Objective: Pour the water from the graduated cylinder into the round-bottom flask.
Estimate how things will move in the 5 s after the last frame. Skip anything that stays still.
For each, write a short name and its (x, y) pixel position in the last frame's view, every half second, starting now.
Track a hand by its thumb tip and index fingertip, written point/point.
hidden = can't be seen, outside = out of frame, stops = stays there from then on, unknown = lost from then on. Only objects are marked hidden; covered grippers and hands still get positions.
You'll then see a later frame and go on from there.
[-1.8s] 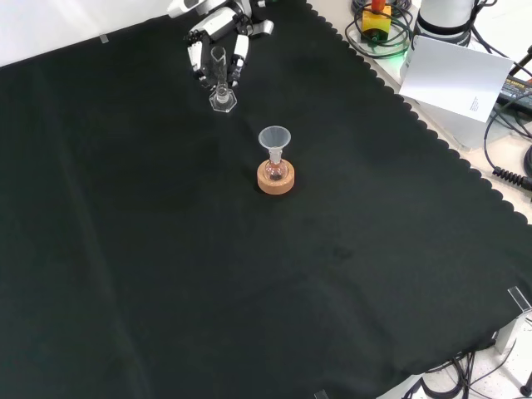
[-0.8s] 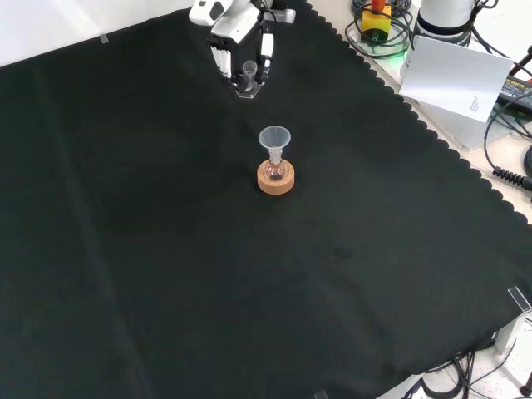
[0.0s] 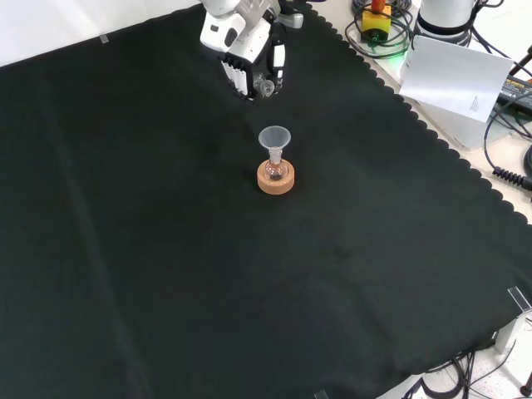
clear graduated cylinder: (263, 85) (265, 86) (265, 88) (264, 90) (266, 93) (268, 96) (271, 99) (274, 102) (277, 105) stops
white robot hand: (277, 89)/(251, 98) (278, 89)/(254, 101) (280, 95)/(257, 106) (279, 95)/(257, 107) (280, 96)/(258, 108) (282, 96)/(259, 110) (283, 97)/(261, 111) (284, 98)/(264, 112) stops

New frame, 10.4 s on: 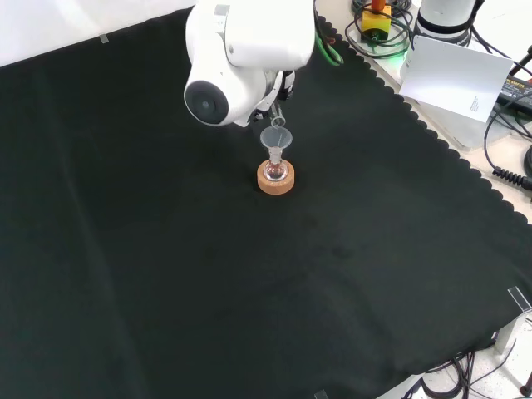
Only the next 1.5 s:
clear graduated cylinder: (274, 106) (270, 101) (265, 98) (258, 87)
white robot hand: (283, 98)/(263, 115) (280, 96)/(259, 112) (278, 93)/(255, 110) (273, 87)/(250, 102)

